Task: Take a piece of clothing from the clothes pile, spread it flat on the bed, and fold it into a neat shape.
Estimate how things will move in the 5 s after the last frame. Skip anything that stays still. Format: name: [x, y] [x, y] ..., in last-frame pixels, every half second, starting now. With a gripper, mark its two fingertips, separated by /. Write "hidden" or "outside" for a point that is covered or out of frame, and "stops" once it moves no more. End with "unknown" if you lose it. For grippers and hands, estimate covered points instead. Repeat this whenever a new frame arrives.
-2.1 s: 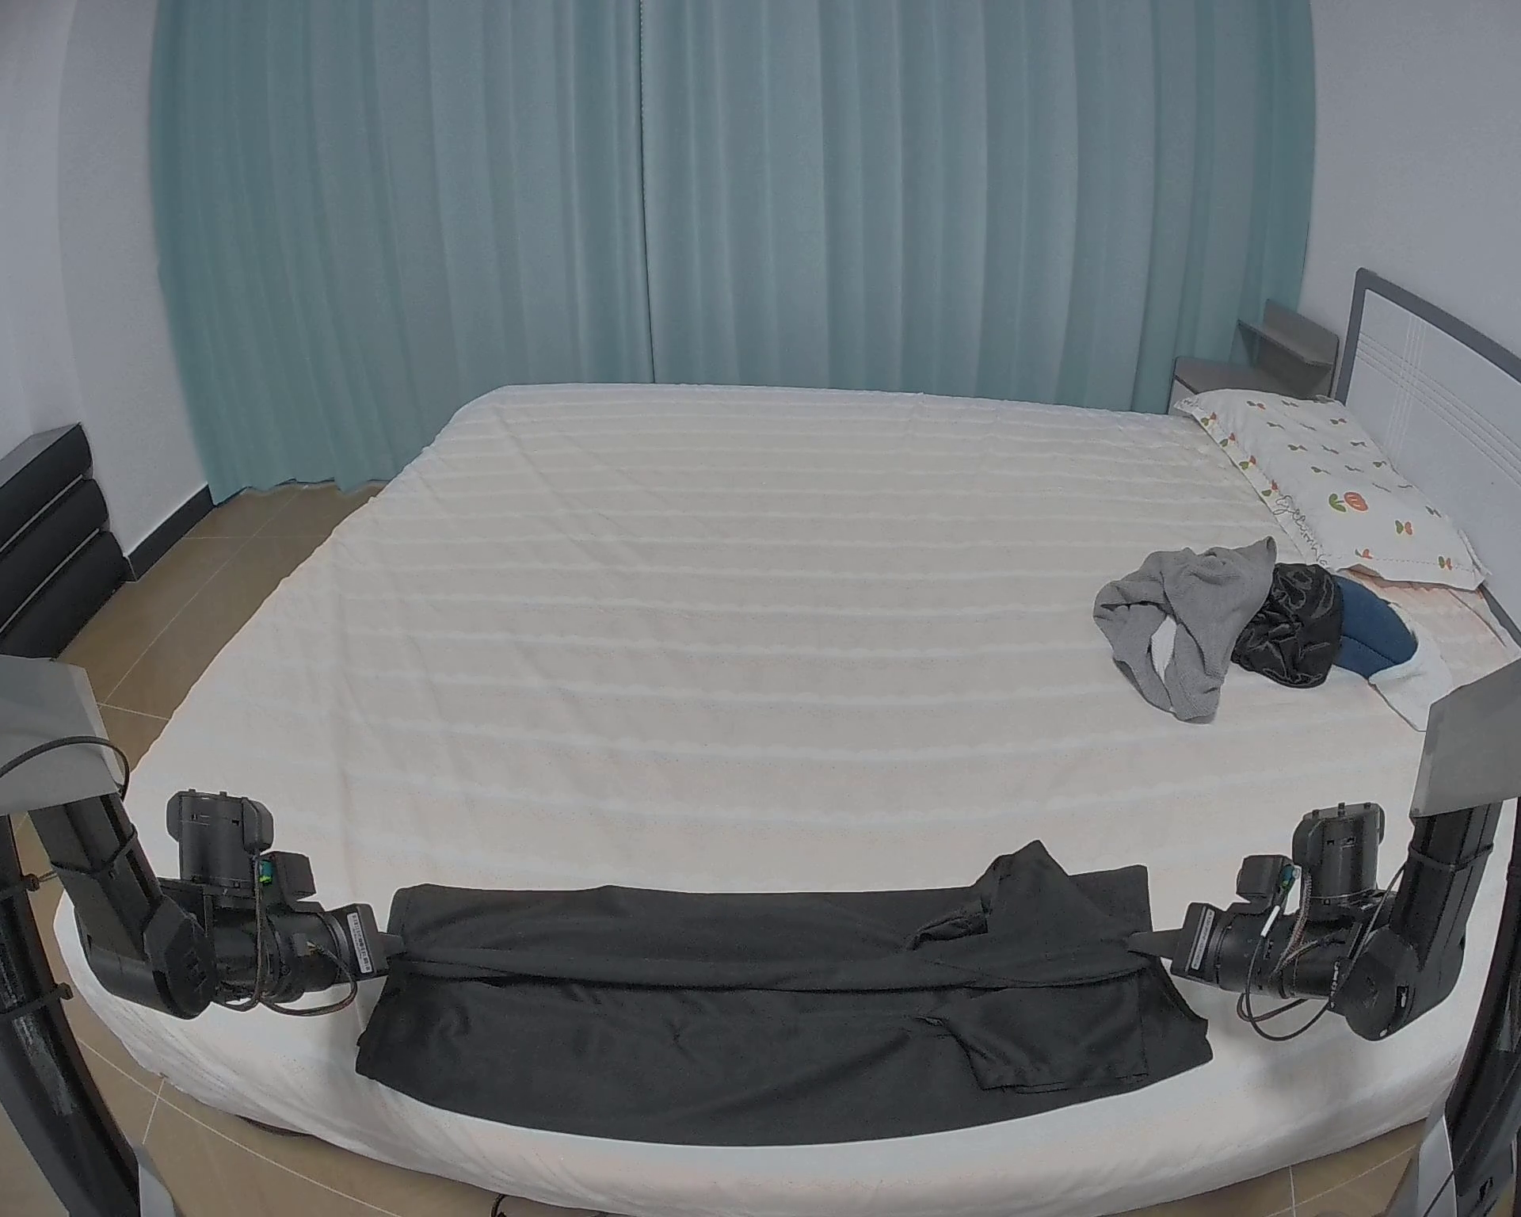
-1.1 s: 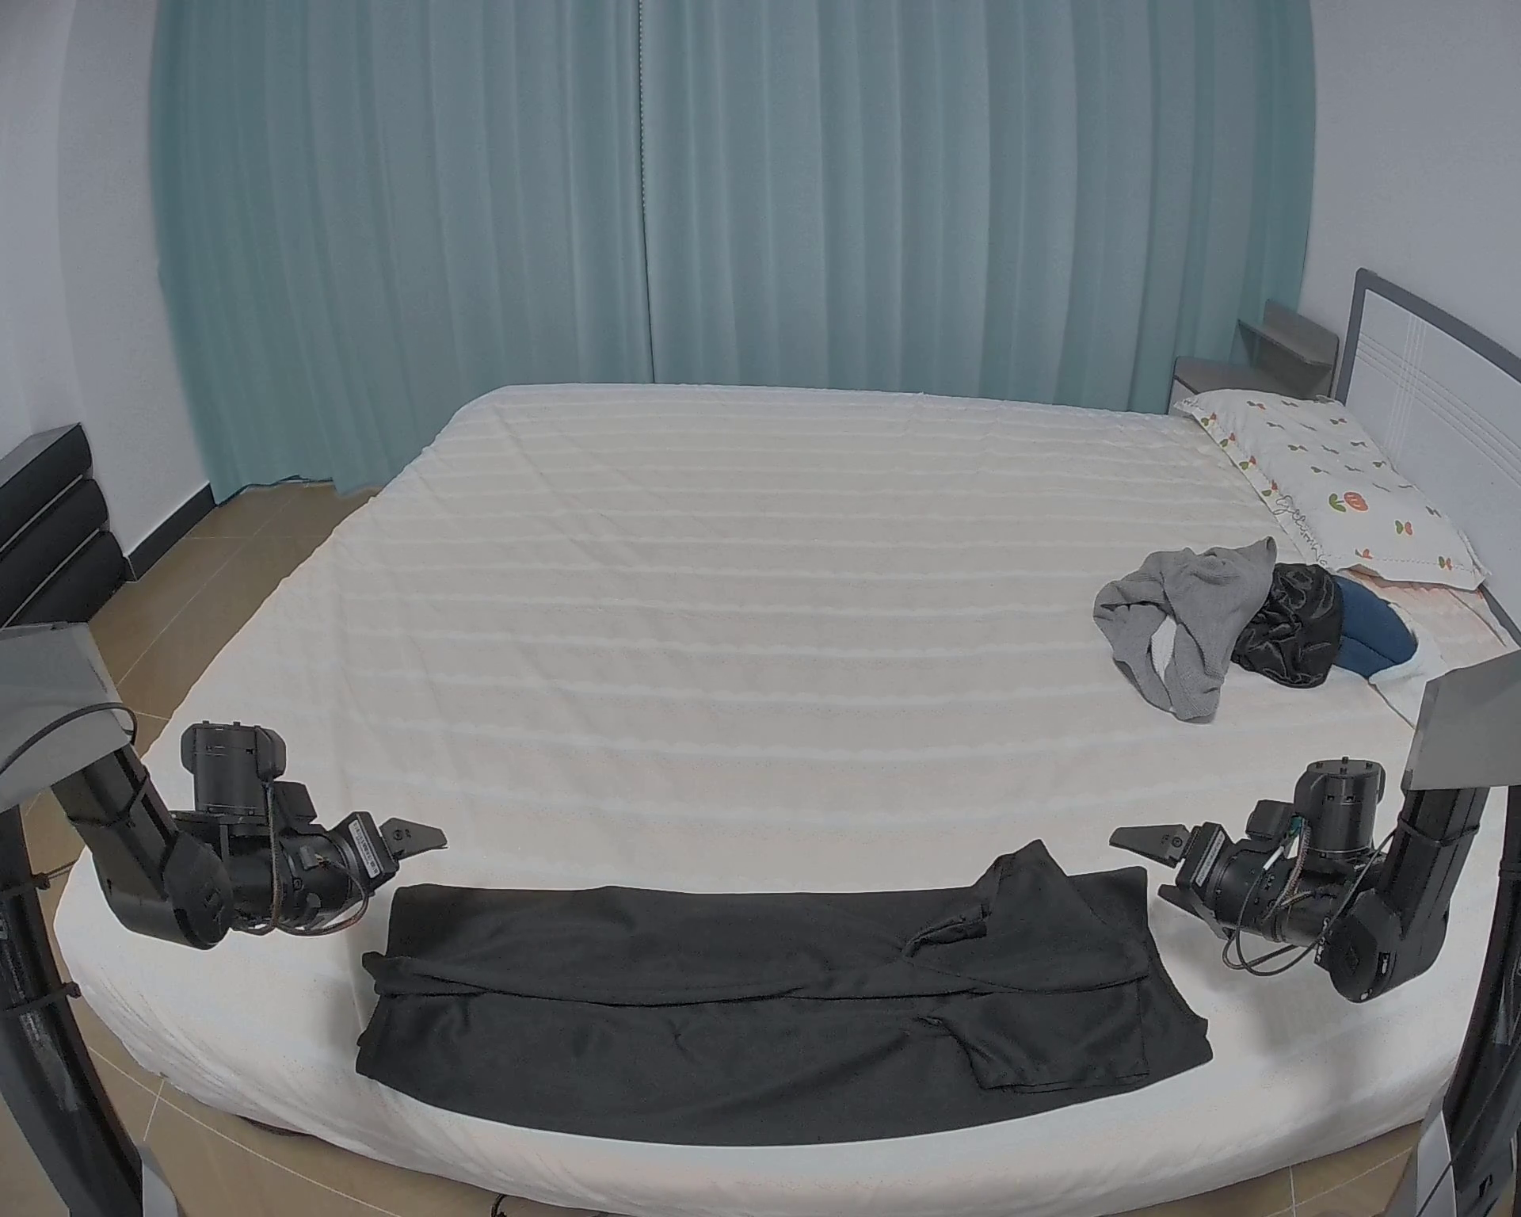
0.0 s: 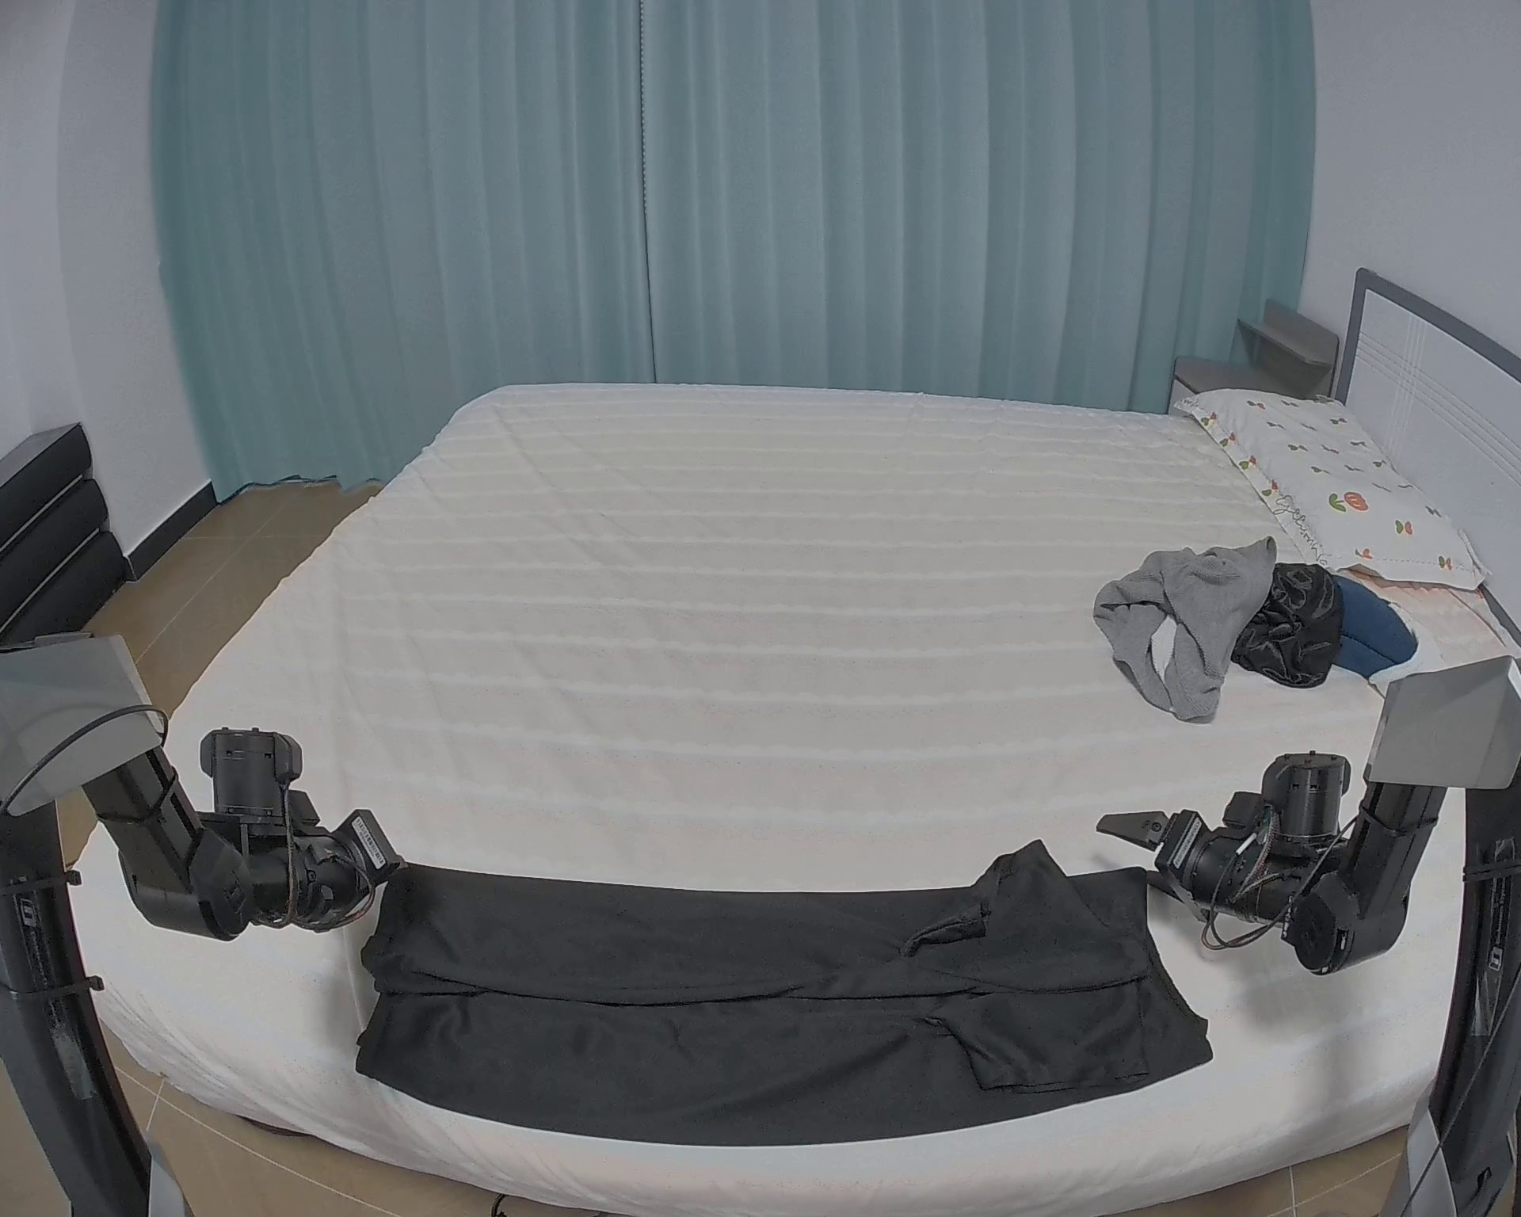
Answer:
robot's left gripper: [399, 868]/[403, 865] [396, 869]/[400, 866] [395, 872]/[399, 869] [370, 904]/[431, 844] [373, 915]/[431, 850] stops
robot's right gripper: [1107, 813]/[1151, 866] [1125, 846]/[1128, 850] [1142, 834]/[1145, 838] [1127, 781]/[1170, 837] [996, 831]/[1064, 883] [915, 884]/[998, 928] [880, 860]/[966, 904] [841, 816]/[922, 861] [930, 807]/[1004, 856] [1034, 828]/[1092, 881] [1042, 858]/[1101, 905]

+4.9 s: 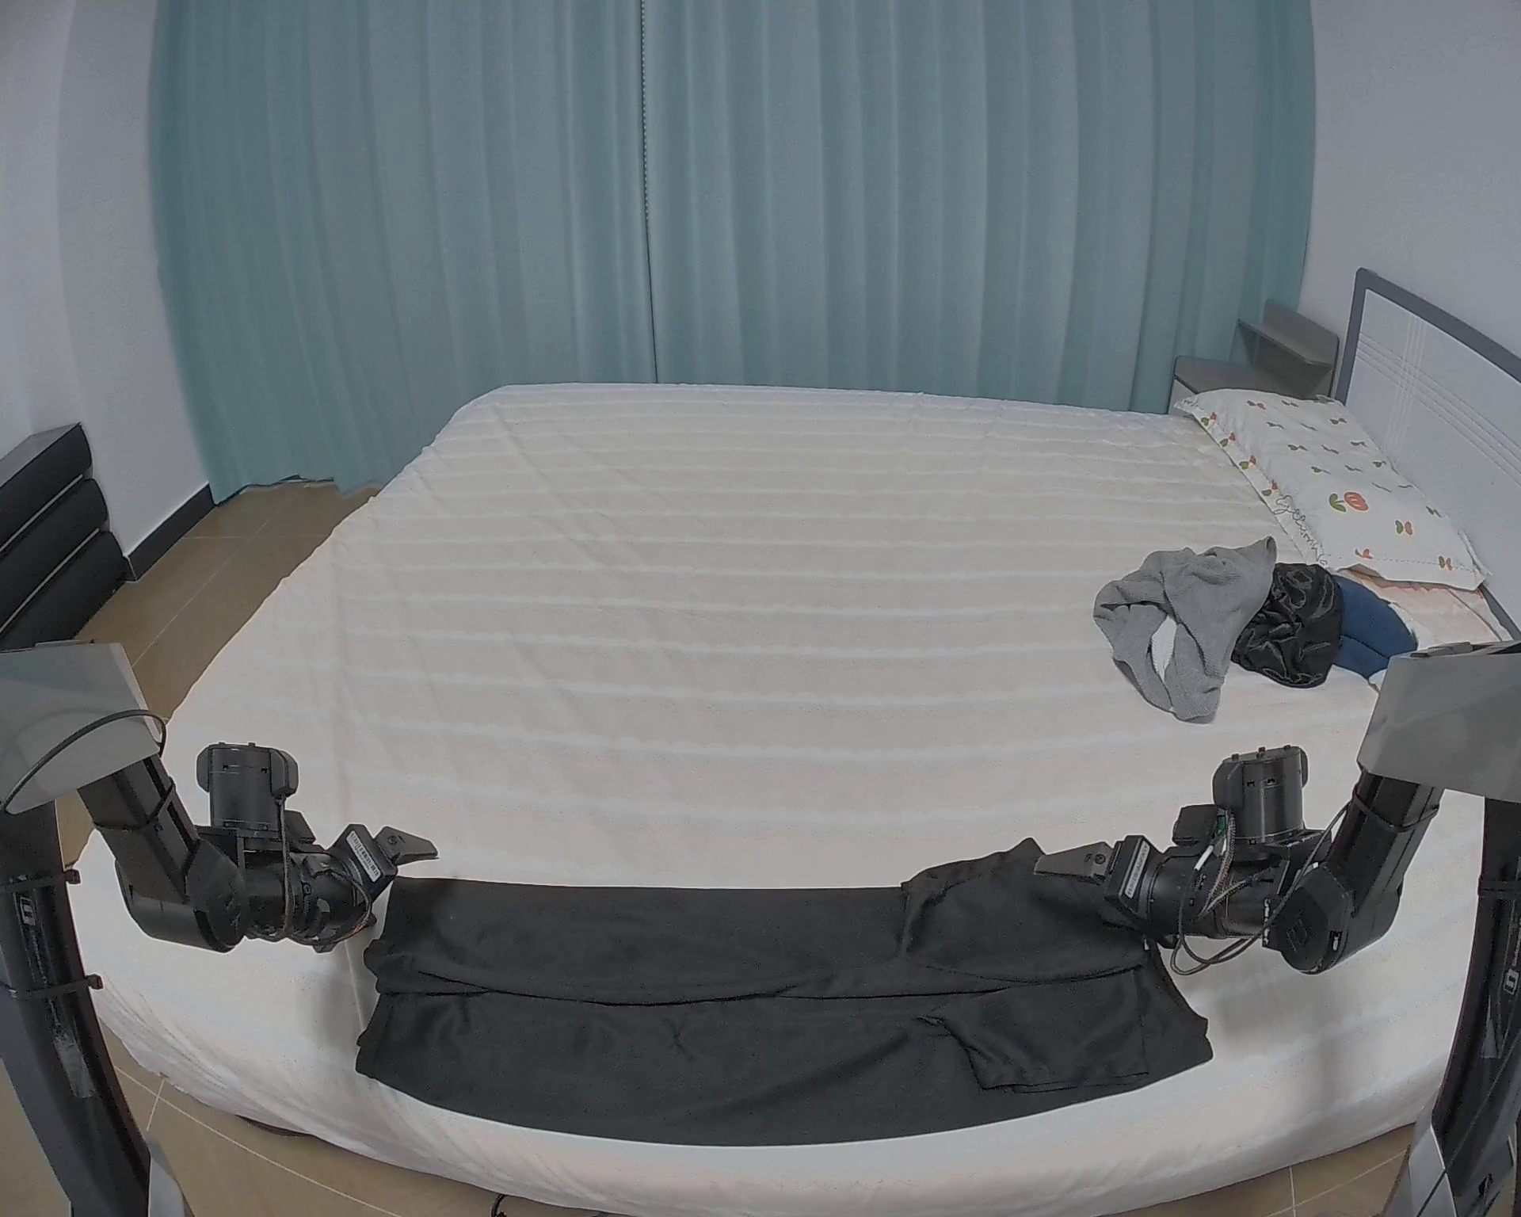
robot's left gripper: [373, 917]/[432, 853] [373, 917]/[432, 853] [359, 909]/[419, 844] [351, 964]/[421, 908] [374, 965]/[421, 933] [387, 938]/[392, 935] [392, 914]/[397, 911] [392, 911]/[397, 907] [388, 890]/[392, 886] [375, 805]/[379, 801] [377, 853]/[381, 849]
robot's right gripper: [1043, 855]/[1102, 902] [1080, 897]/[1083, 899] [1106, 894]/[1109, 897] [1124, 907]/[1127, 909] [1114, 899]/[1140, 914] [1113, 851]/[1175, 908] [1083, 932]/[1151, 1003] [1077, 924]/[1139, 989] [1121, 901]/[1124, 905] [1118, 801]/[1122, 805] [1070, 909]/[1140, 981]

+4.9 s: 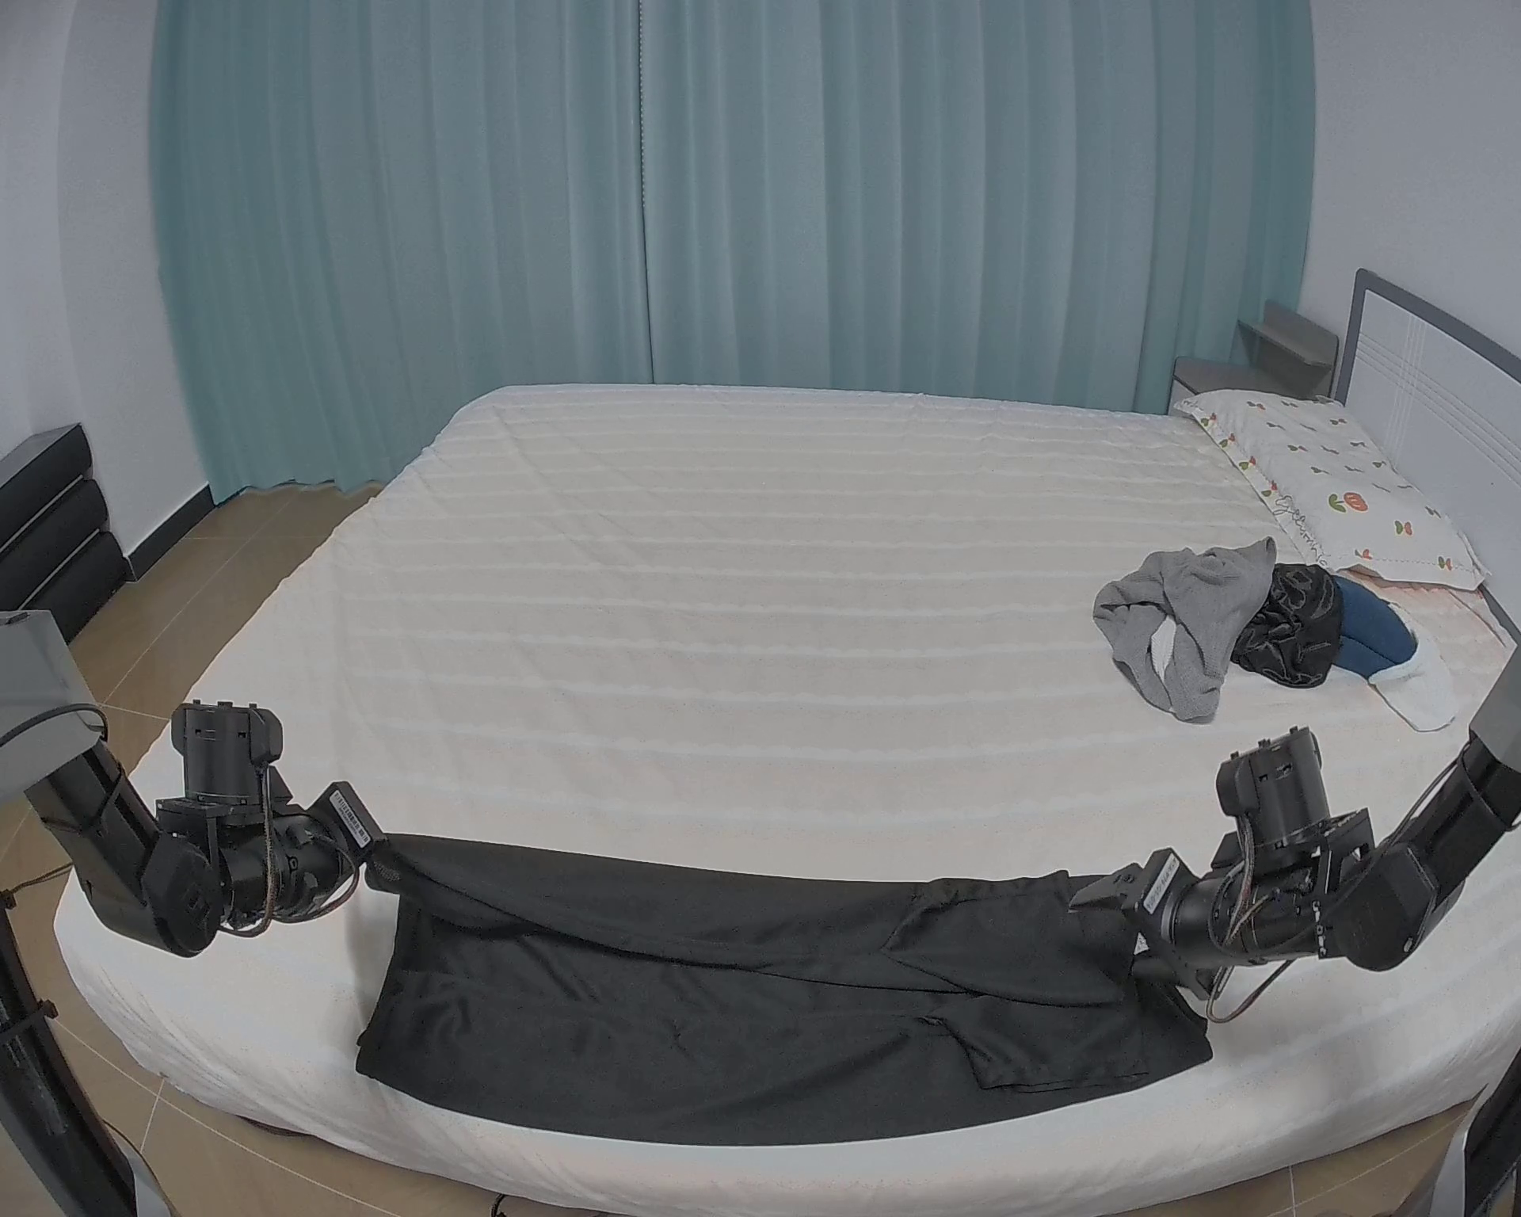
robot's left gripper: [376, 842]/[380, 838] [378, 868]/[383, 864] [377, 871]/[381, 867] [376, 826]/[380, 822] [369, 771]/[372, 766] [377, 891]/[381, 888] [371, 969]/[406, 955] [335, 928]/[411, 887] [370, 895]/[437, 839] [407, 887]/[411, 884] [404, 886]/[408, 882]
robot's right gripper: [1081, 891]/[1136, 951] [1054, 926]/[1123, 1000] [1075, 955]/[1080, 959] [1089, 817]/[1092, 822] [1110, 753]/[1113, 758] [1121, 875]/[1125, 879] [1110, 940]/[1120, 948] [1108, 819]/[1169, 886] [1097, 807]/[1148, 877] [1110, 821]/[1157, 891] [1110, 835]/[1139, 874]

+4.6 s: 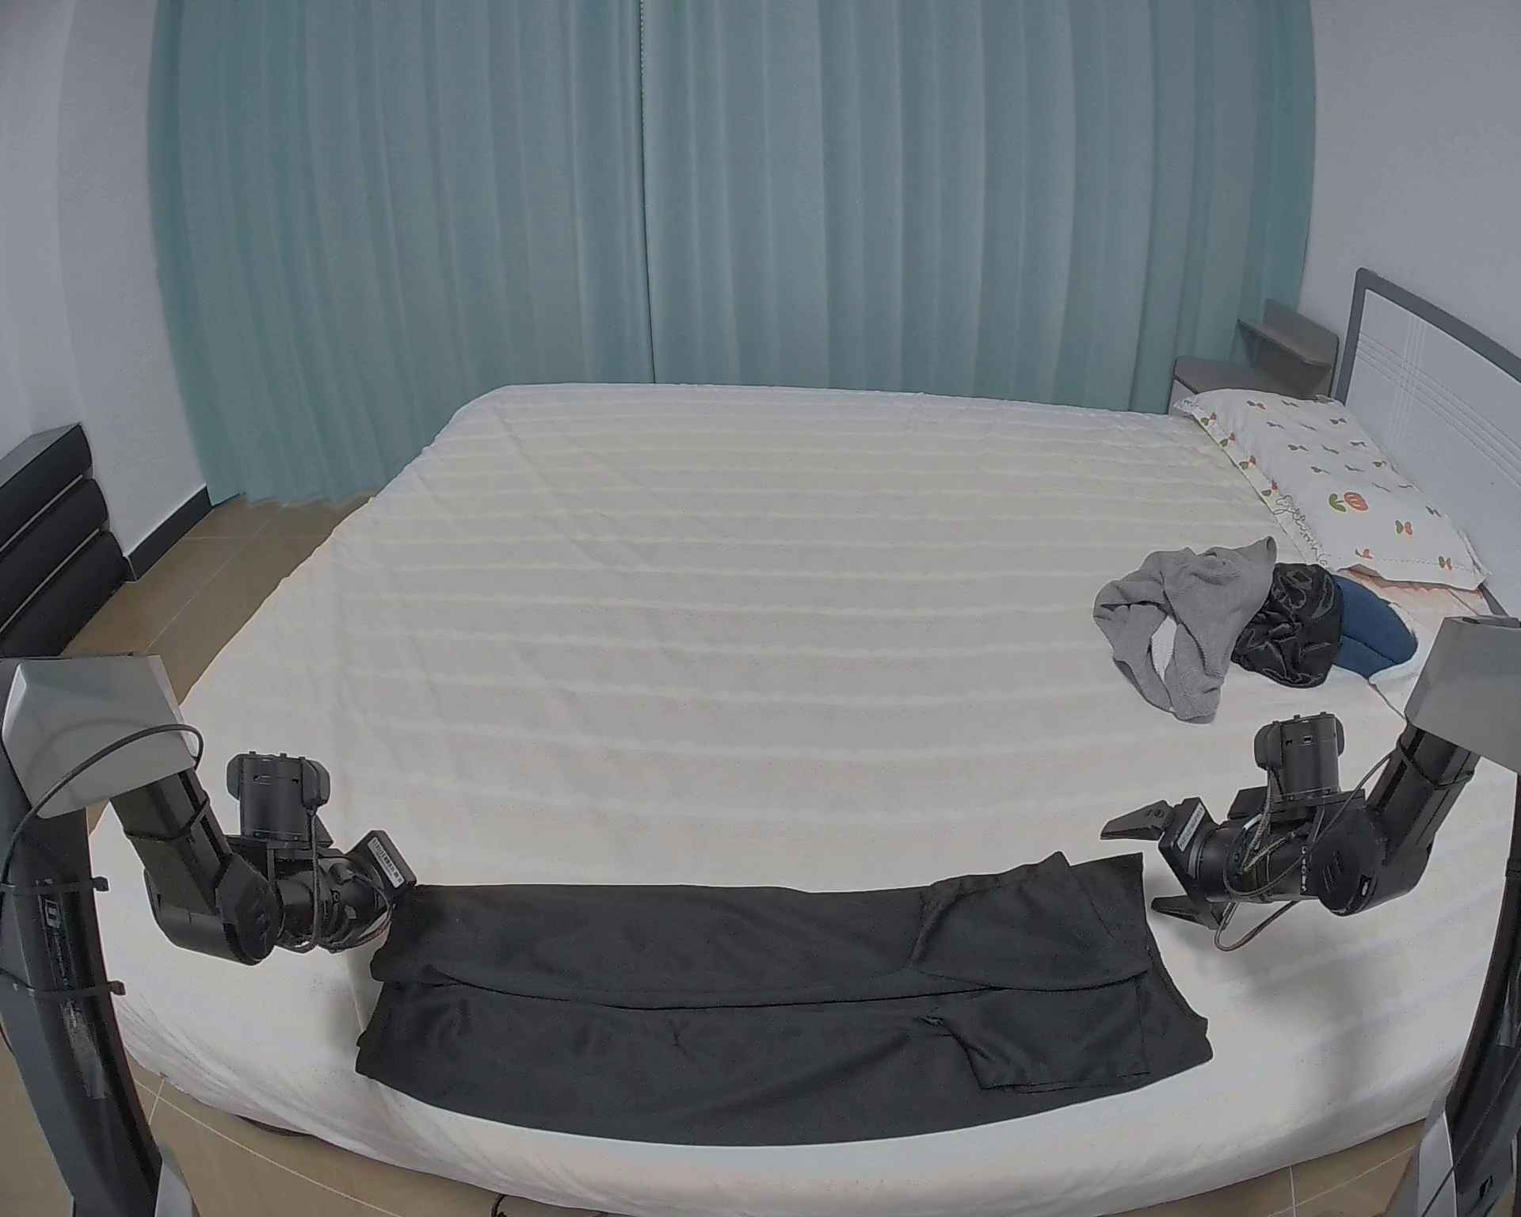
black T-shirt: [787, 1003] [788, 1003] [789, 1003] [787, 1003] [784, 975] [782, 919] [782, 904] stops
robot's left gripper: [406, 888]/[409, 884] [405, 887]/[408, 883] [404, 888]/[407, 885] [368, 914]/[429, 850] [359, 924]/[419, 857] [362, 947]/[428, 887] [393, 938]/[434, 907] [387, 956]/[392, 954] [372, 961]/[405, 944] [353, 917]/[428, 872] [382, 893]/[459, 850]
robot's right gripper: [1109, 822]/[1157, 892] [1119, 851]/[1129, 865] [1137, 848]/[1139, 851] [1117, 822]/[1163, 889] [1121, 827]/[1167, 895] [1121, 833]/[1167, 901] [1118, 837]/[1164, 905] [1118, 839]/[1164, 907] [1118, 837]/[1164, 906] [1123, 824]/[1167, 896] [1124, 824]/[1167, 896]

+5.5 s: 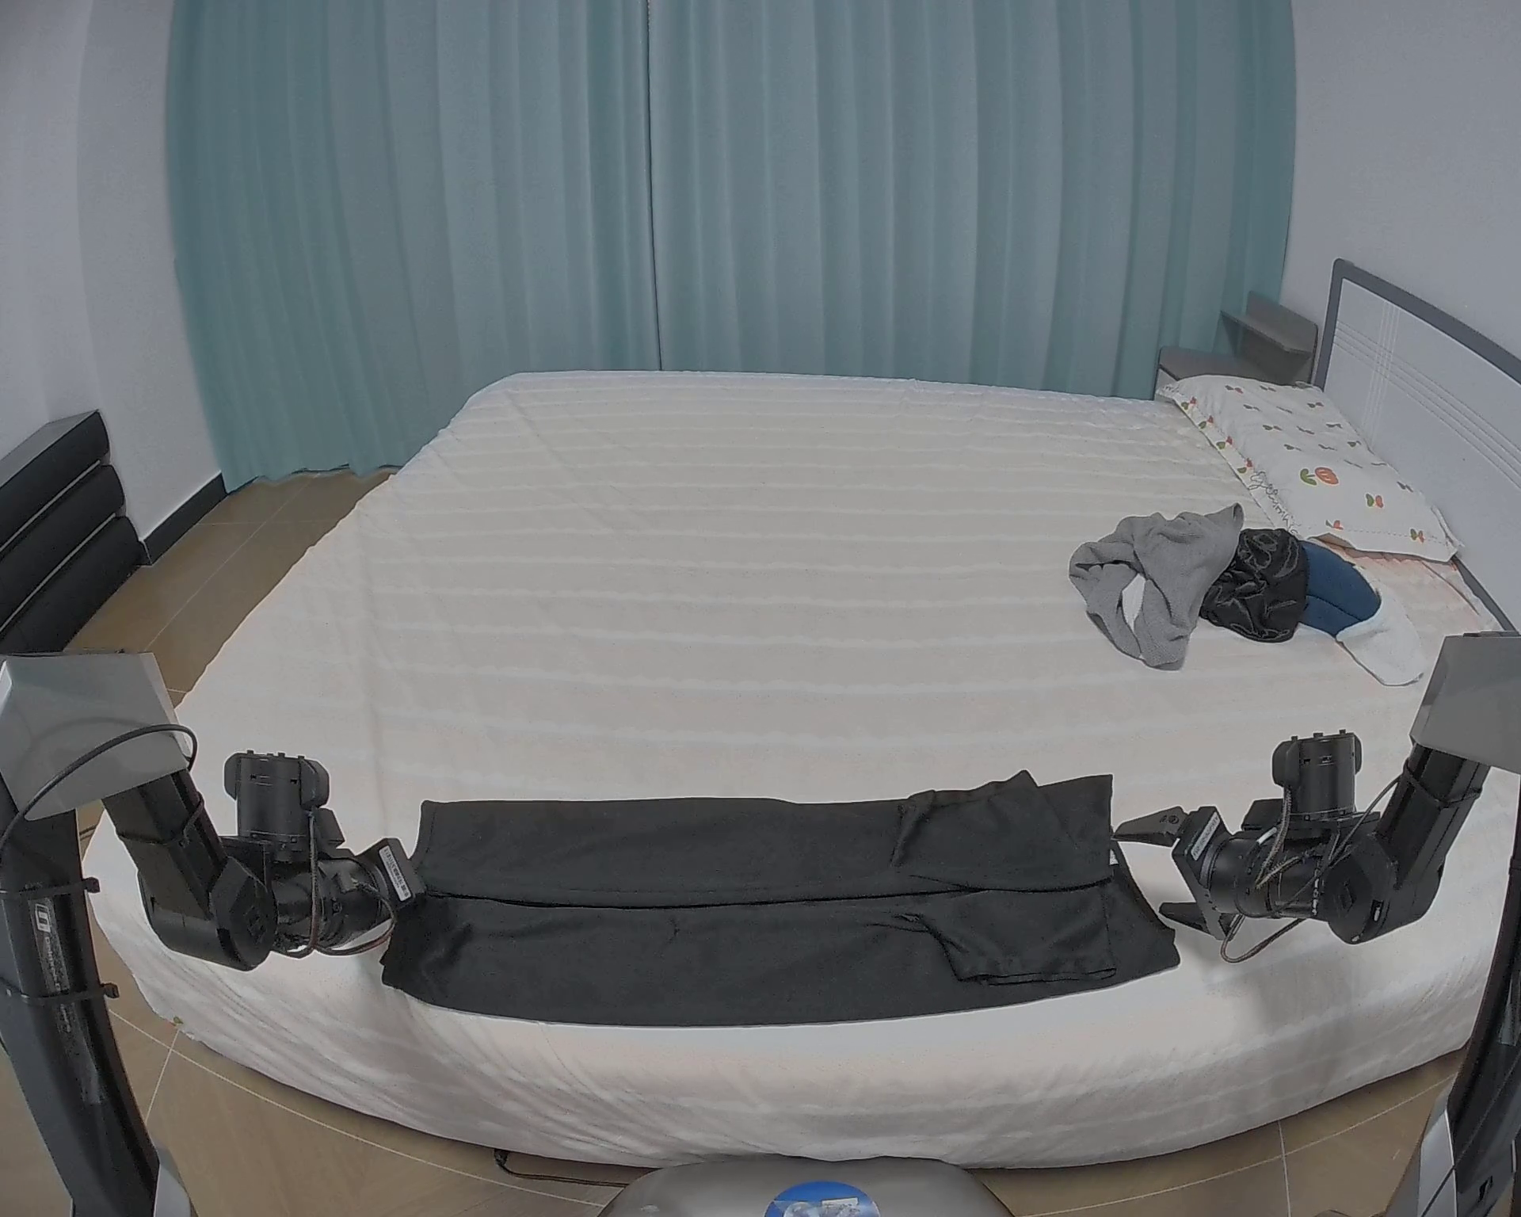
black T-shirt: [780, 903] [780, 903] [780, 903] [780, 903] [780, 903] [780, 903] [780, 903] [780, 903] [780, 891] [781, 875] [774, 865]
robot's left gripper: [416, 889]/[421, 886] [405, 886]/[416, 879] [365, 875]/[437, 828] [402, 863]/[479, 824] [406, 889]/[487, 864] [408, 893]/[489, 871] [404, 878]/[486, 857] [440, 884]/[461, 879] [448, 875]/[454, 874] [449, 850]/[455, 848] [463, 833]/[469, 831]

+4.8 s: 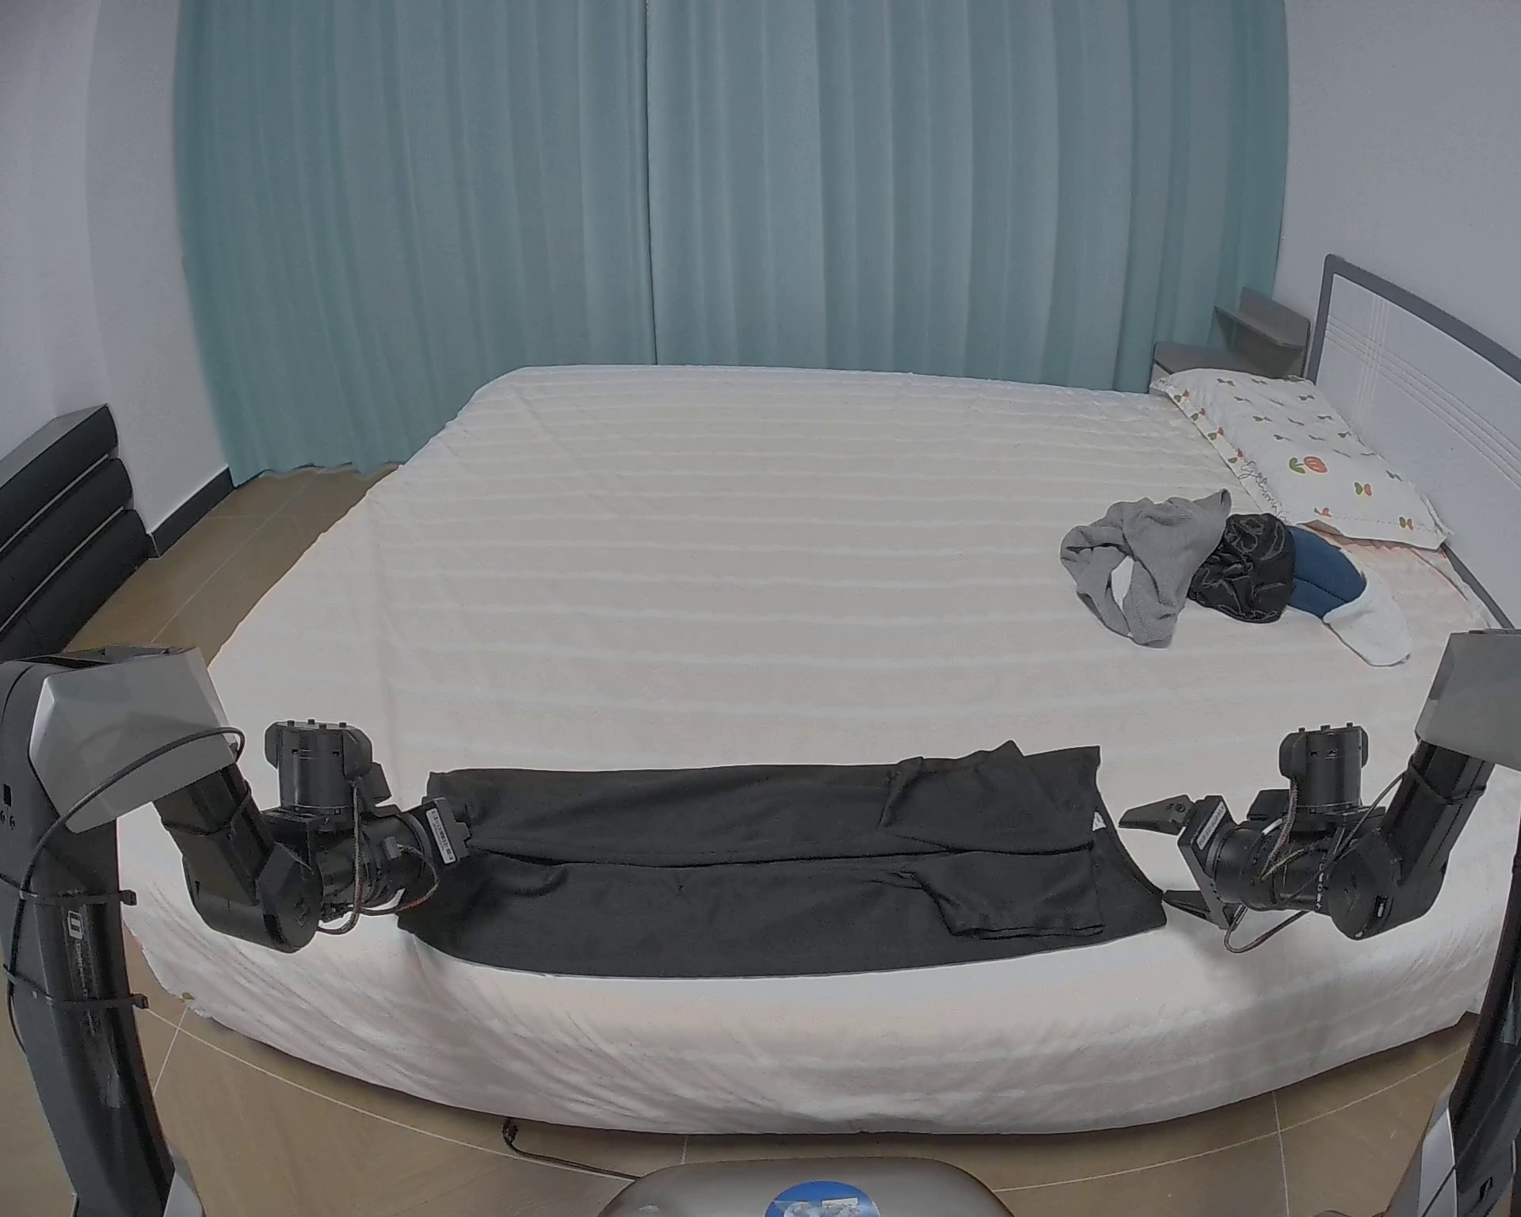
black T-shirt: [782, 865] [763, 865] [722, 863] [673, 865] [630, 873] [613, 877] [612, 874] [659, 874] [760, 876] [836, 884] [856, 889]
robot's left gripper: [459, 834]/[465, 832] [472, 812]/[477, 809] [521, 805]/[528, 802] [640, 767]/[648, 765] [715, 803]/[730, 799] [668, 820]/[778, 779] [557, 807]/[639, 731] [486, 846]/[546, 761] [492, 866]/[550, 781] stops
robot's right gripper: [1126, 812]/[1168, 885] [1127, 815]/[1168, 888] [1122, 824]/[1164, 896] [1115, 831]/[1159, 903] [1115, 833]/[1158, 904] [1113, 835]/[1157, 905] [1111, 835]/[1155, 905] [1060, 834]/[1119, 898] [969, 855]/[1050, 908] [914, 867]/[1016, 898] [980, 902]/[1082, 924]

